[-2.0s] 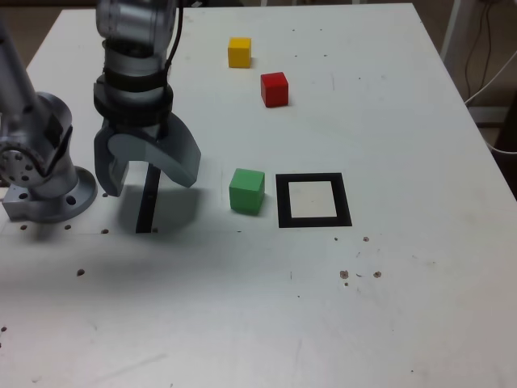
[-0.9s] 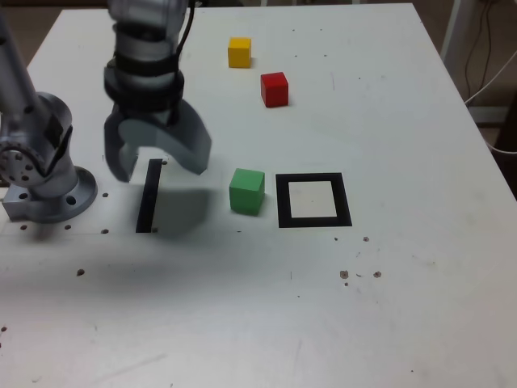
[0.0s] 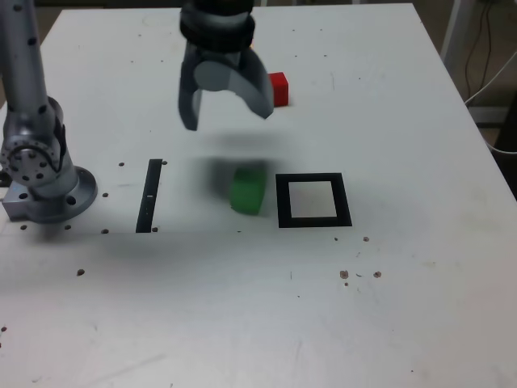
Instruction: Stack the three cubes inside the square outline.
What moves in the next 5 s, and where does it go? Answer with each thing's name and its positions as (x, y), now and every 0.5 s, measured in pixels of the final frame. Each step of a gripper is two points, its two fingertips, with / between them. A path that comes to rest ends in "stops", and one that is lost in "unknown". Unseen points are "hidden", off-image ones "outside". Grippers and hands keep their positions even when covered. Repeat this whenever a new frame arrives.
red cube: (275, 90) (275, 90) (275, 90) (275, 90) (274, 90) (273, 90) (272, 90) (270, 86) (275, 91) (284, 118) (294, 150)
gripper: (265, 132)/(199, 120) (284, 111)/(222, 101) (298, 87)/(241, 78) (301, 88)/(248, 79) (297, 105)/(249, 95) (275, 104)/(254, 100) (276, 104)/(256, 100) (278, 97)/(257, 93) (283, 106)/(261, 100) (294, 140)/(268, 134) (302, 174)/(275, 167)

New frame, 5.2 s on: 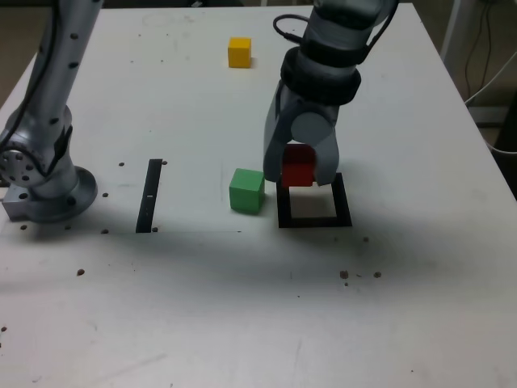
red cube: (298, 165) (310, 182) (313, 189) stops
gripper: (307, 182)/(280, 176) (319, 198)/(293, 192) (320, 205)/(294, 199) (356, 215)/(292, 199) (353, 201)/(286, 187) (342, 170)/(272, 158) (319, 123)/(255, 115) (298, 90)/(240, 84) (293, 69)/(239, 62) (288, 55)/(236, 47) (278, 51)/(228, 40)

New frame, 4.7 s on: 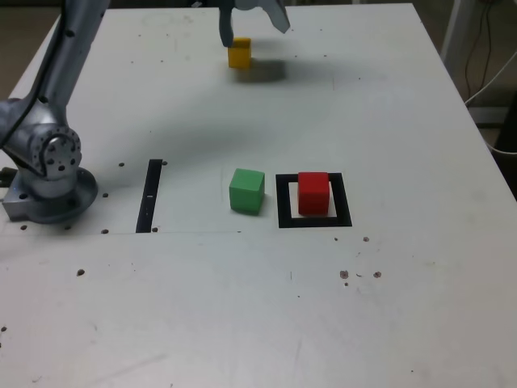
yellow cube: (239, 53) (239, 53) (239, 53) (239, 53) (239, 53) (237, 53) (237, 50) (241, 43) (249, 47) (262, 70) (274, 108)
gripper: (283, 50)/(232, 42) (277, 51)/(227, 39) (273, 57)/(224, 44) (269, 68)/(224, 54) (255, 68)/(224, 59) (242, 65)/(225, 60) (242, 65)/(224, 60) (248, 53)/(229, 48) (261, 59)/(240, 53) (274, 88)/(251, 81) (286, 130)/(260, 122)

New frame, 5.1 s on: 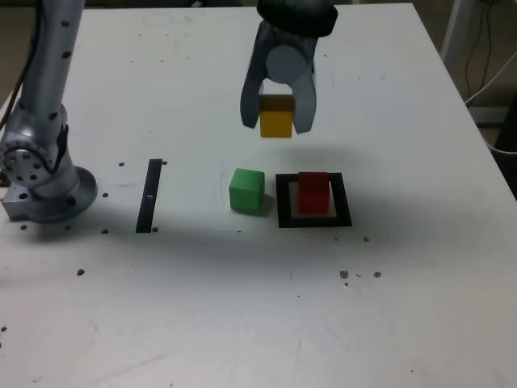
yellow cube: (276, 116) (298, 148) (308, 159) (313, 165) (314, 168) stops
gripper: (287, 135)/(261, 127) (309, 167)/(281, 159) (318, 180)/(292, 172) (319, 180)/(294, 173) (340, 193)/(291, 177) (359, 196)/(291, 175) (349, 175)/(278, 157) (291, 155)/(219, 135) (267, 171)/(198, 148) (268, 189)/(201, 164) (268, 205)/(204, 177)

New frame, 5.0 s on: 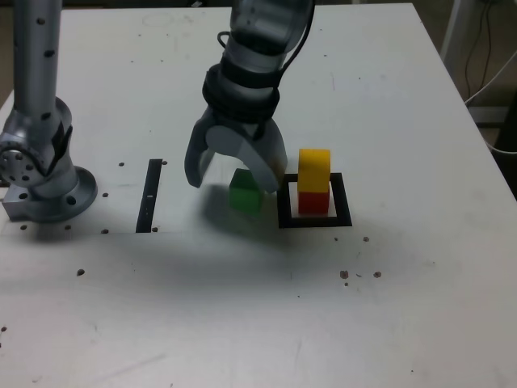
green cube: (247, 192) (247, 192) (245, 191) (238, 190) (238, 179) (252, 154) (266, 130) (285, 119) (309, 131) (311, 137) (312, 142)
gripper: (268, 205)/(204, 177) (268, 217)/(210, 190) (248, 215)/(214, 200) (240, 209)/(218, 200) (239, 208)/(217, 199) (239, 169)/(215, 159) (262, 141)/(236, 133) (305, 146)/(278, 139) (320, 154)/(294, 147) (319, 162)/(294, 154) (331, 170)/(293, 158)

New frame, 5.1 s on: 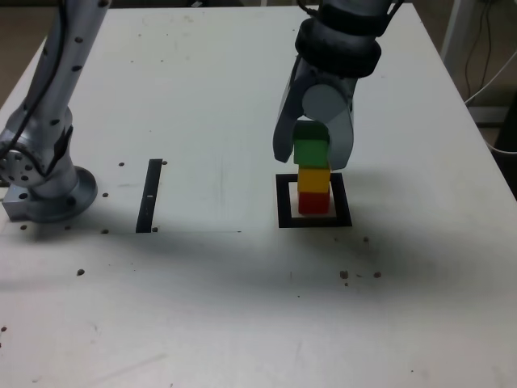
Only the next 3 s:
gripper: (348, 174)/(292, 156) (359, 178)/(289, 155) (364, 153)/(290, 133) (365, 144)/(289, 125) (312, 139)/(238, 116) (227, 152)/(156, 125) (183, 186)/(113, 162)

